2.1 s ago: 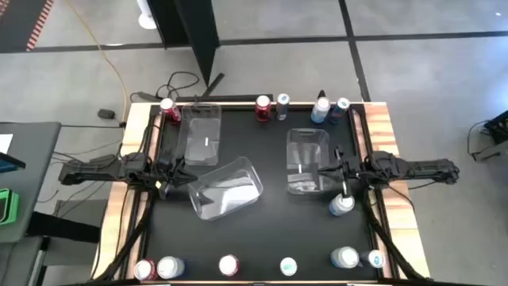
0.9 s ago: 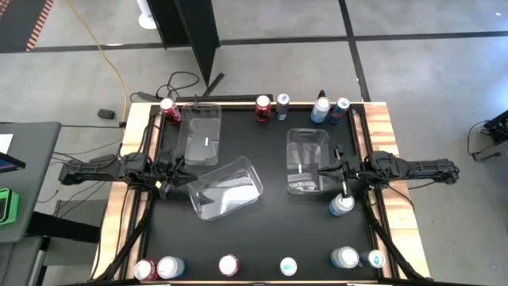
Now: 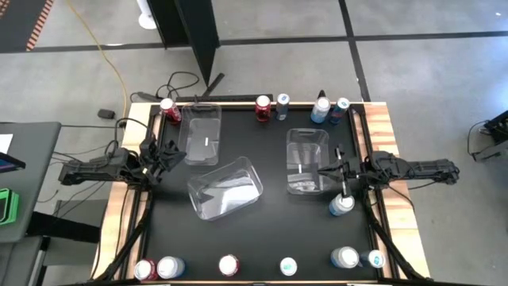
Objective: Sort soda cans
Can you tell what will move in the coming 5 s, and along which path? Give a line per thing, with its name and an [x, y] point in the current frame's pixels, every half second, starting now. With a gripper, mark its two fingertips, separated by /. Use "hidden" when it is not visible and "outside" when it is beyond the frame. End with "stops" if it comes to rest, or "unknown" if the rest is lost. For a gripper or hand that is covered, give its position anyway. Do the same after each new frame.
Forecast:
robot's left gripper: [187, 154]/[187, 154] [186, 148]/[186, 148] [186, 134]/[187, 137] [176, 105]/[181, 108] [173, 85]/[181, 88] [158, 69]/[173, 74] [158, 82]/[172, 85] [158, 92]/[173, 94] [162, 100]/[176, 101] stops
robot's right gripper: [317, 173]/[317, 170] [331, 152]/[331, 150] [342, 136]/[343, 134] [342, 129]/[343, 127] stops

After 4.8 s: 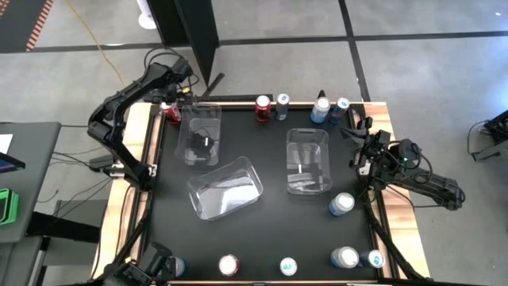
robot's left gripper: [162, 103]/[176, 104] [190, 88]/[203, 93] [236, 86]/[244, 98] [210, 75]/[223, 83] [170, 85]/[185, 87] [156, 94]/[177, 94] [158, 99]/[178, 99] [160, 103]/[179, 102] stops

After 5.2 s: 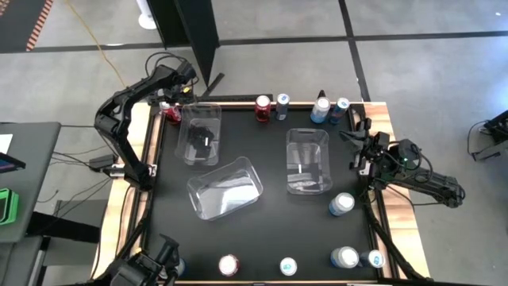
robot's left gripper: [159, 104]/[179, 104] [161, 107]/[180, 107] [163, 107]/[182, 107] [164, 108]/[182, 107] stops

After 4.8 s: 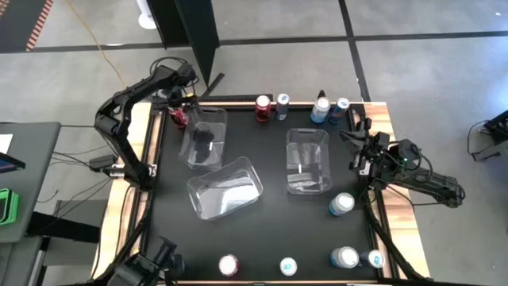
red soda can: [178, 118] [175, 115] [174, 110] [175, 107] [178, 105] [184, 108] [191, 110] [196, 117] [197, 122] stops
robot's left gripper: [168, 112]/[184, 112] [164, 109]/[180, 109] [163, 106]/[179, 106] [163, 103]/[179, 102] [163, 101]/[180, 100] [170, 102]/[186, 102] [180, 108]/[196, 107] [185, 113]/[201, 113] [187, 116]/[203, 117] stops

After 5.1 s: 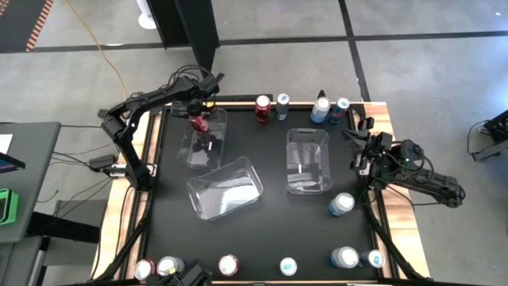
robot's left gripper: [189, 117]/[204, 118] [188, 117]/[205, 118] [190, 111]/[208, 113] [207, 92]/[225, 94] [238, 79]/[254, 86] [253, 84]/[267, 93] [256, 91]/[269, 100] [258, 93]/[270, 103] [257, 98]/[270, 108] stops

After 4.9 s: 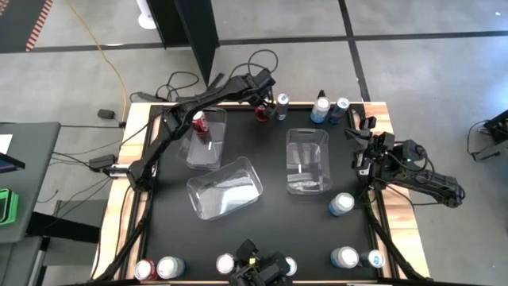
red soda can: [262, 110] [262, 110] [262, 113] [262, 120] [262, 123] [256, 115] [245, 115] [235, 115] [231, 117] [233, 118] [225, 122]
robot's left gripper: [258, 100]/[270, 109] [259, 100]/[270, 108] [259, 102]/[270, 110] [260, 108]/[270, 117] [261, 111]/[271, 121] [254, 103]/[264, 113] [238, 100]/[250, 111] [232, 100]/[244, 111] [228, 102]/[240, 113] [231, 107]/[243, 118] [217, 111]/[230, 121]

